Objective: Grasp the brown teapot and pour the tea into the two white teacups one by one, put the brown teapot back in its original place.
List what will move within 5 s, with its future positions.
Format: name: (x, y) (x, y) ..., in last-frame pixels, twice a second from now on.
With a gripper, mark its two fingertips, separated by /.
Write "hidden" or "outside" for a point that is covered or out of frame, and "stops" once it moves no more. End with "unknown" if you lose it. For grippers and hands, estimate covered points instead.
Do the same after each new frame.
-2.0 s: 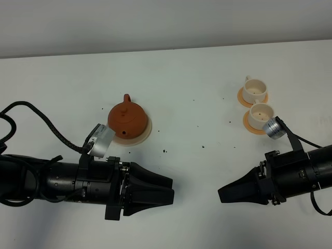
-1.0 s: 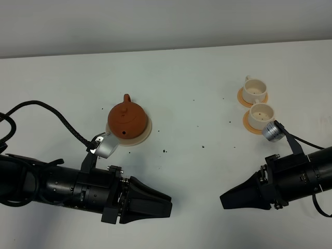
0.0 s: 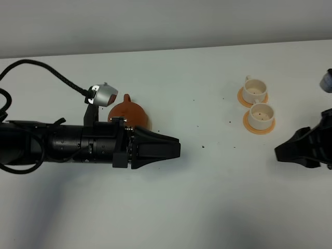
left gripper: (180, 150)/(178, 144) (175, 124)/(172, 118) (166, 111)/(161, 105) (153, 108)/(147, 101) (134, 108)/(133, 98) (114, 109)/(120, 95) (114, 93)/(116, 84) (131, 74)/(123, 74) (146, 91)/(133, 91) (141, 99)/(128, 99) (134, 99)/(121, 100)

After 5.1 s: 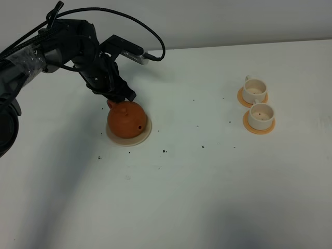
brown teapot: (127, 119) (124, 123) (125, 126) (128, 128) stops
round beige saucer: (129, 128) (128, 130) (128, 133) (131, 135) stops
left gripper: (132, 99)/(120, 101) (115, 109)/(100, 111) (105, 118)/(90, 119) (107, 122)/(91, 125) (108, 113)/(95, 114) (108, 104)/(99, 102) (110, 96)/(106, 93) (125, 101)/(122, 98) (124, 120)/(120, 117) (105, 130)/(101, 127) (105, 131)/(100, 129)

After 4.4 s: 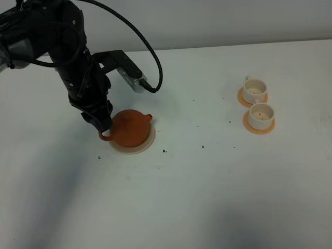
brown teapot: (129, 128) (129, 128) (129, 128) (129, 128) (129, 128) (129, 128) (130, 128) (132, 127) (134, 126) (136, 125) (136, 123)
left gripper: (105, 130)/(101, 127) (105, 131)/(100, 129) (105, 132)/(99, 130) (107, 133)/(100, 131) (110, 135)/(103, 132) (113, 137)/(105, 133) (113, 137)/(106, 132) (113, 136)/(108, 131) (113, 135)/(109, 130) (114, 134)/(111, 129) (114, 133)/(111, 128)

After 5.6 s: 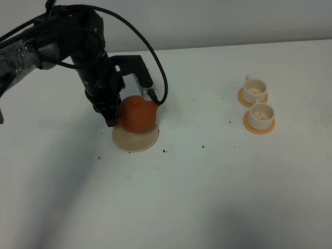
brown teapot: (136, 114) (164, 96) (191, 86) (205, 81) (211, 80) (214, 77) (214, 70) (214, 66) (223, 67) stops
left gripper: (113, 125)/(111, 120) (140, 116)/(140, 107) (167, 111)/(167, 99) (185, 107)/(185, 94) (191, 107)/(191, 94) (194, 106)/(194, 92) (195, 100)/(195, 86) (195, 96)/(196, 82) (202, 99)/(203, 84) stops

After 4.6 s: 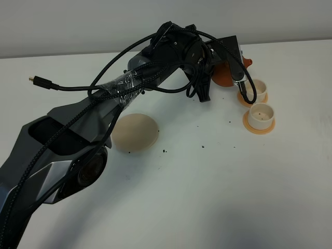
left gripper: (205, 100)/(206, 85) (202, 99)/(204, 83) (203, 99)/(204, 83) (203, 99)/(204, 83) (202, 99)/(203, 83) (198, 98)/(200, 81) (198, 98)/(201, 80) (197, 96)/(201, 78) (197, 95)/(201, 74) (198, 94)/(203, 73) (198, 98)/(204, 76)

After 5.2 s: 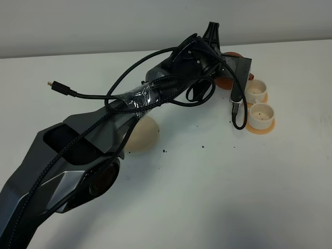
brown teapot: (229, 71) (227, 67) (228, 64) (232, 62) (233, 60) (234, 58) (236, 57) (237, 55) stops
left gripper: (198, 100)/(205, 78) (195, 96)/(203, 72) (194, 92)/(204, 67) (197, 89)/(207, 64) (198, 87)/(208, 62) (199, 85)/(209, 60) (200, 84)/(211, 58) (201, 82)/(213, 57) (202, 82)/(213, 57) (201, 81)/(214, 56) (200, 79)/(214, 55)

